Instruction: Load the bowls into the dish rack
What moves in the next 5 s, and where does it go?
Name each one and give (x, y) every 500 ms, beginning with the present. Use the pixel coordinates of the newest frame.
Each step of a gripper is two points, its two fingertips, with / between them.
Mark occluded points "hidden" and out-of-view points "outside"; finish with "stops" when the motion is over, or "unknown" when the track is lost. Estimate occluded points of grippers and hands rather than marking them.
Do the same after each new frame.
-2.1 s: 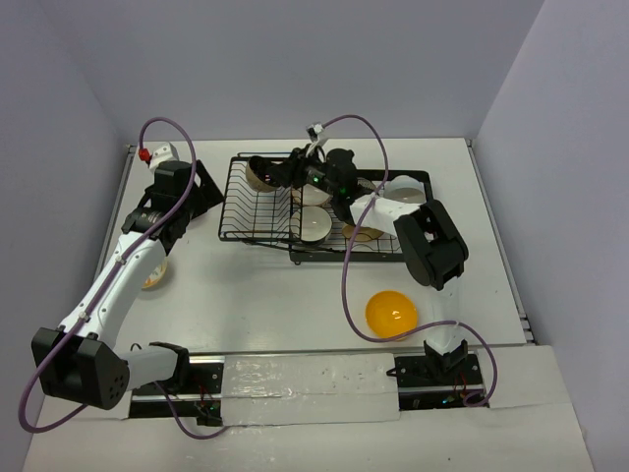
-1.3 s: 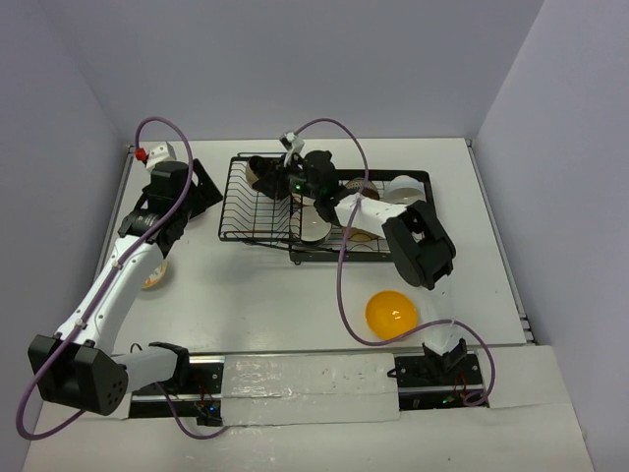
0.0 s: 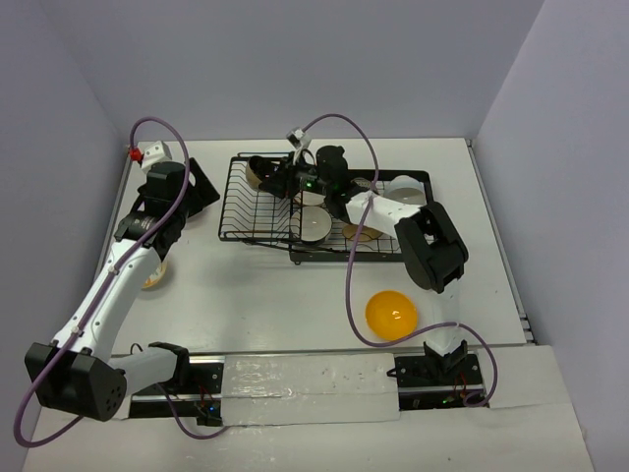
robot's left gripper: (182, 203)/(211, 186) (181, 204)/(210, 188) (177, 205)/(208, 188) (178, 207)/(210, 190) (183, 209)/(214, 193) (186, 210)/(217, 194) (186, 210)/(217, 194) (189, 210)/(219, 195) (197, 212)/(227, 199) (200, 215)/(230, 203) (178, 206)/(211, 189)
robot's right gripper: (258, 185)/(262, 183) (260, 191)/(265, 187) (267, 210)/(274, 204) (265, 188)/(275, 183) (265, 185)/(275, 182) (263, 184)/(268, 182) (259, 176)/(259, 176) (253, 172)/(253, 172) (259, 169)/(259, 169) (258, 170)/(263, 172) (258, 166)/(264, 164)

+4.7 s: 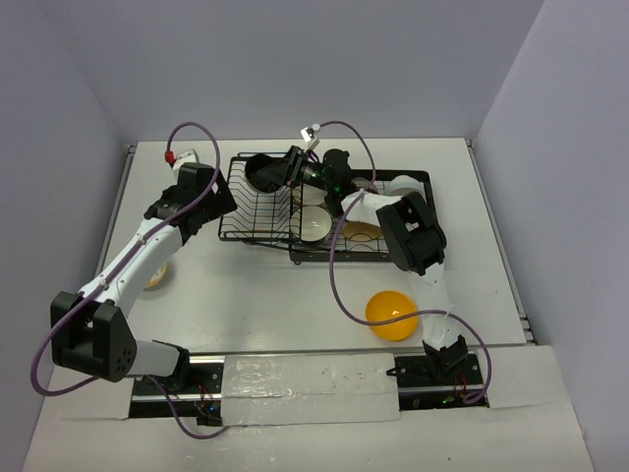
white bowl with orange flowers: (143, 267) (143, 267) (143, 267) (143, 267) (144, 267) (144, 264) (146, 260) (151, 253) (158, 226) (182, 205) (210, 207)
robot's left gripper: (198, 215)/(229, 202) (165, 202)/(197, 182) (123, 221)/(146, 191) (107, 277)/(123, 245) (114, 292)/(128, 262) (123, 290)/(134, 268) (131, 277)/(134, 271) (137, 264)/(137, 264) (135, 236)/(135, 236) (155, 213)/(156, 213) (199, 211)/(199, 211)
robot's right gripper: (258, 171)/(262, 173) (256, 163)/(262, 158) (223, 223)/(229, 212) (231, 228)/(239, 216) (238, 221)/(246, 207) (248, 216)/(256, 203) (258, 211)/(266, 199) (261, 209)/(270, 197) (265, 206)/(274, 194) (246, 201)/(255, 189) (214, 188)/(229, 177)

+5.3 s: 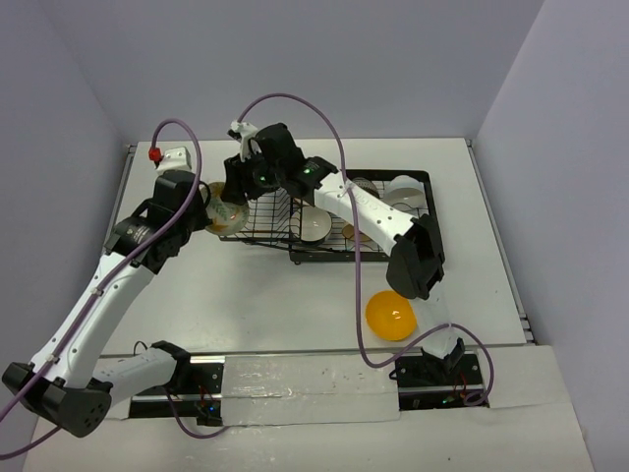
white bowl with orange flowers: (224, 208) (227, 212) (246, 209) (271, 197) (325, 210) (376, 218) hidden hidden (409, 208) (413, 208) (411, 217)
robot's left gripper: (200, 210)/(200, 210) (202, 211)/(202, 211) (195, 196)/(215, 191) (190, 188)/(214, 181) (205, 207)/(227, 203) (212, 213)/(233, 209) (212, 214)/(234, 210) (210, 213)/(233, 210) (211, 214)/(234, 211) (213, 217)/(237, 214) (213, 217)/(239, 215)
robot's right gripper: (222, 197)/(234, 189) (229, 203)/(230, 202) (256, 202)/(258, 201) (280, 192)/(282, 191) (345, 201)/(348, 200) (400, 202)/(402, 202) (419, 198)/(421, 197) (426, 201)/(427, 199) (418, 193)/(420, 192) (426, 194)/(428, 192) (423, 209)/(424, 208)

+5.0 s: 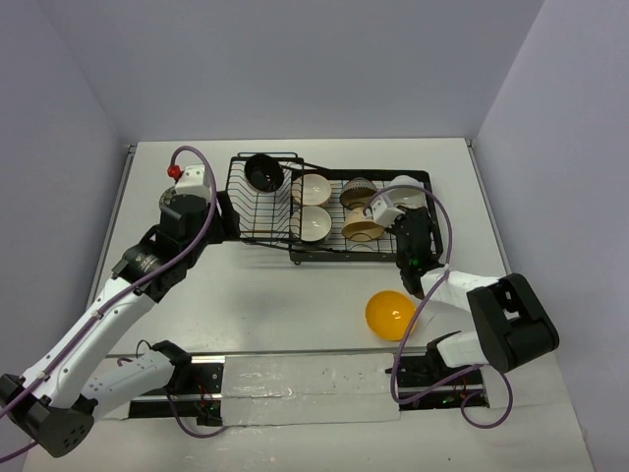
robot's left gripper: (213, 217)/(239, 215) (213, 218)/(240, 215) (214, 218)/(241, 216) (214, 218)/(241, 217) (214, 220)/(242, 218) (211, 218)/(239, 216) (197, 216)/(225, 210) (193, 215)/(222, 209) (194, 216)/(223, 209) (198, 217)/(226, 211) (201, 218)/(230, 213)
robot's right gripper: (423, 208)/(424, 207) (420, 213)/(425, 209) (424, 213)/(428, 210) (427, 212)/(429, 211) (429, 210)/(433, 208) (413, 173)/(427, 171) (338, 281)/(348, 276) (356, 327)/(370, 323) (362, 332)/(381, 328) (362, 328)/(379, 326) (371, 328)/(375, 327)

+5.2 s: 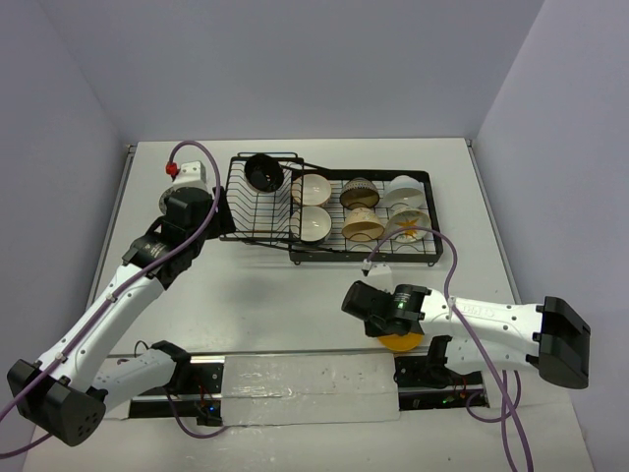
orange bowl: (399, 327) (396, 323) (363, 295) (329, 240) (303, 198) (279, 196) (270, 199) (268, 202) (266, 205) (261, 208) (259, 209)
robot's right gripper: (372, 326)/(375, 326) (367, 322)/(370, 321) (336, 293)/(337, 292) (305, 233)/(306, 232) (271, 191)/(272, 190) (248, 196)/(250, 195) (245, 201)/(246, 200) (243, 204)/(244, 204) (242, 214)/(243, 213) (241, 213)/(242, 213) (243, 214)/(250, 211)

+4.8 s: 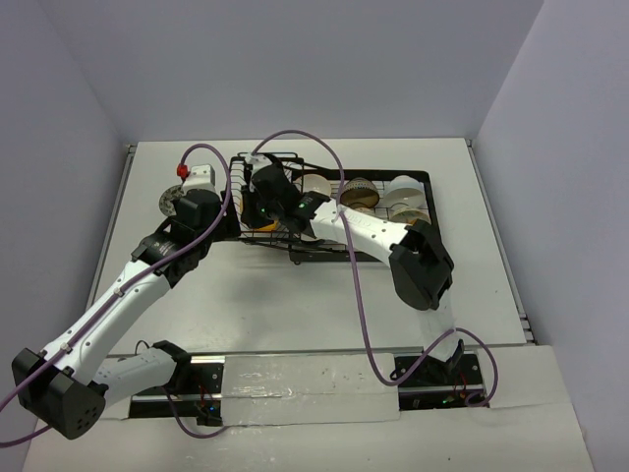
black-and-white patterned bowl: (181, 203) (181, 203) hidden hidden hidden (181, 203) (181, 203) (179, 204) (182, 209) (187, 208) (209, 202)
robot's left gripper: (207, 221)/(235, 217) (207, 221)/(235, 217) (193, 218)/(222, 211) (189, 217)/(218, 209) (159, 222)/(185, 206) (154, 203)/(174, 184) (160, 226)/(179, 209) (167, 224)/(171, 220) (167, 222)/(168, 221) (169, 221)/(170, 220) (187, 214)/(188, 213)
robot's right gripper: (242, 218)/(246, 217) (244, 205)/(254, 201) (235, 186)/(247, 183) (250, 168)/(265, 165) (228, 196)/(241, 190) (256, 193)/(271, 182) (268, 209)/(283, 197) (270, 210)/(285, 198) (272, 211)/(287, 199) (273, 211)/(288, 199) (279, 210)/(295, 199)

